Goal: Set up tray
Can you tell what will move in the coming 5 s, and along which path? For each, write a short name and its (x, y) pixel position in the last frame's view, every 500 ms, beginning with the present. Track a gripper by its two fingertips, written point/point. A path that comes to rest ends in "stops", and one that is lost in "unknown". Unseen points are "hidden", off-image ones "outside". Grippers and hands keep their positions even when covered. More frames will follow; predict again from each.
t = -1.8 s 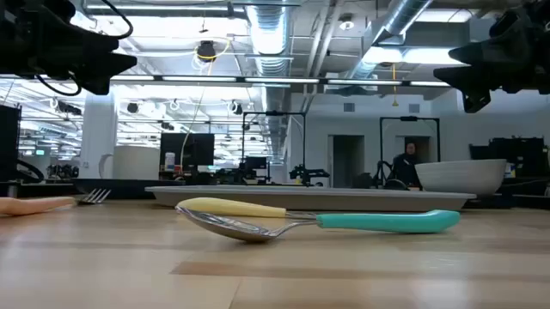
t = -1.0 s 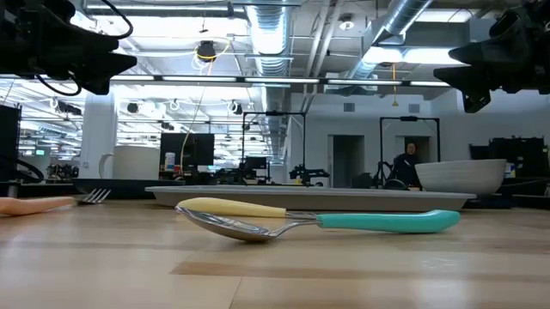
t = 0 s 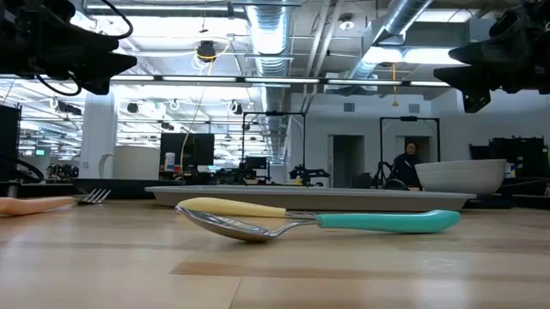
robot's left gripper: (135, 61)/(118, 48) (135, 61)/(118, 48) (135, 61)/(118, 48) (138, 64)/(126, 55) (136, 59)/(121, 49) (137, 25)/(126, 6) (153, 73)/(159, 67) (159, 105)/(158, 107) (152, 133)/(150, 131) (135, 150)/(133, 149) (133, 153)/(130, 154)
robot's right gripper: (448, 60)/(435, 75) (448, 60)/(435, 75) (448, 60)/(435, 75) (448, 58)/(435, 72) (451, 23)/(437, 38) (449, 32)/(436, 45) (442, 55)/(432, 66) (439, 61)/(431, 72) (440, 65)/(431, 75) (440, 71)/(432, 81) (440, 71)/(432, 81)

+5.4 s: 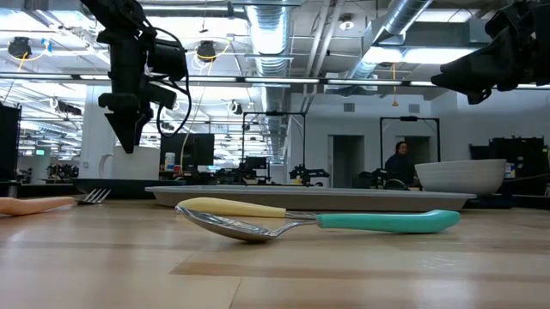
white mug: (133, 169) (132, 169) (130, 168) (136, 158) (170, 147) (206, 146) (217, 157) (226, 168) (224, 173) stops
robot's left gripper: (134, 153)/(129, 154) (126, 161)/(122, 162) (123, 166)/(119, 168) (122, 164)/(122, 164) (175, 131)/(175, 131) (205, 152)/(205, 152) (211, 164)/(211, 164) (217, 167)/(217, 167) (216, 172)/(216, 172) stops

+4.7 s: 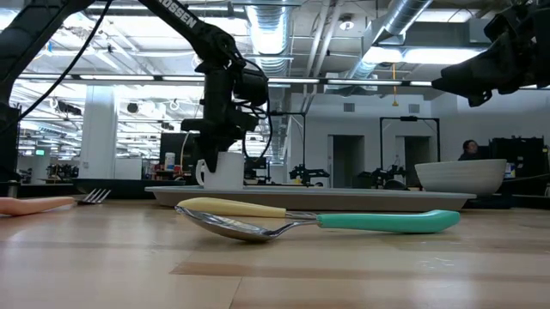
robot's left gripper: (216, 172)/(211, 173) (219, 167)/(211, 168) (200, 138)/(194, 135) (191, 94)/(191, 87) (127, 132)/(125, 127) (140, 159)/(139, 157) (146, 165)/(146, 165) (143, 173)/(143, 176) (143, 173)/(143, 176) (135, 183)/(134, 186) (133, 187)/(132, 192)

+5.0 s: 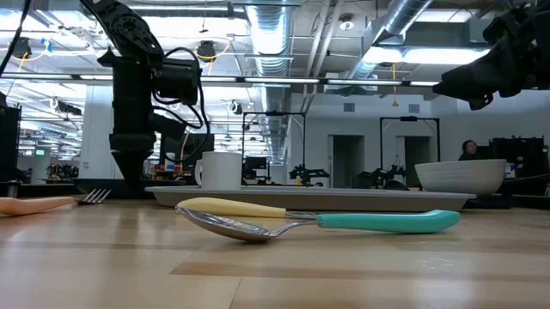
dark blue plate: (129, 189) (129, 189) (125, 184) (133, 155) (162, 131) (205, 121) (245, 168) (243, 178) (240, 181) (238, 186) (238, 187)
robot's left gripper: (133, 187)/(132, 192) (132, 189)/(132, 190) (126, 188)/(126, 188) (147, 152)/(147, 152) (138, 119)/(138, 119) (177, 112)/(177, 112) (203, 163)/(203, 163) (201, 173)/(201, 173) (198, 180)/(198, 180) (205, 178)/(192, 181) (214, 77)/(200, 68)
robot's right gripper: (442, 80)/(433, 90) (442, 80)/(433, 90) (442, 80)/(433, 89) (442, 79)/(433, 88) (442, 79)/(433, 88) (442, 79)/(433, 88) (442, 79)/(433, 88) (442, 81)/(433, 90) (442, 81)/(433, 90) (442, 81)/(433, 90) (440, 62)/(431, 72)

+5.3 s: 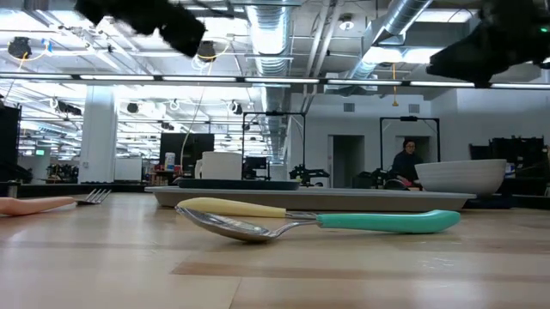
white ribbed bowl: (461, 179) (461, 179) (461, 179) (461, 179) (461, 179) (461, 179) (462, 179) (471, 170) (420, 140) (327, 123) (281, 114)
robot's left gripper: (199, 28)/(181, 15) (181, 61)/(167, 49) (172, 66)/(157, 56) (172, 72)/(157, 61) (171, 76)/(156, 66) (171, 76)/(156, 66) (171, 76)/(156, 66) (172, 77)/(158, 66) (172, 77)/(158, 67) (173, 77)/(158, 66) (170, 87)/(156, 76)
robot's right gripper: (426, 63)/(426, 71) (408, 67)/(412, 71) (441, 118)/(441, 118) (453, 132)/(448, 136) (459, 153)/(452, 156) (460, 165)/(457, 166) (471, 175)/(468, 176) (484, 164)/(483, 164) (429, 131)/(429, 131) (341, 119)/(341, 119) (305, 113)/(305, 113)

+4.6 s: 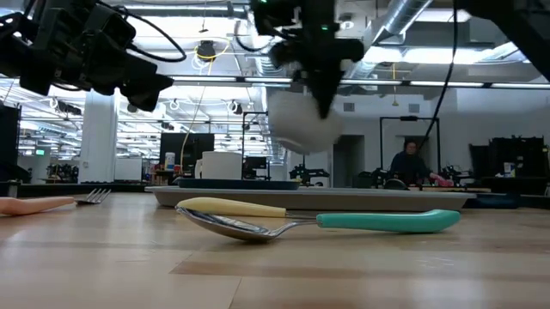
white ribbed bowl: (305, 122) (275, 112) (253, 144) (245, 148) (246, 149) (246, 149) (247, 151) (247, 156) (243, 162) (240, 167) (240, 167)
robot's left gripper: (172, 80)/(158, 69) (171, 88)/(157, 77) (172, 94)/(160, 83) (173, 95)/(161, 84) stops
robot's right gripper: (322, 118)/(322, 118) (302, 111)/(302, 111) (287, 143)/(287, 143) (281, 148)/(281, 148) (278, 149)/(278, 149) (281, 151)/(281, 151) (279, 152)/(279, 152) (281, 152)/(279, 152) (279, 152)/(275, 151) (277, 152)/(272, 151) (288, 143)/(283, 142)

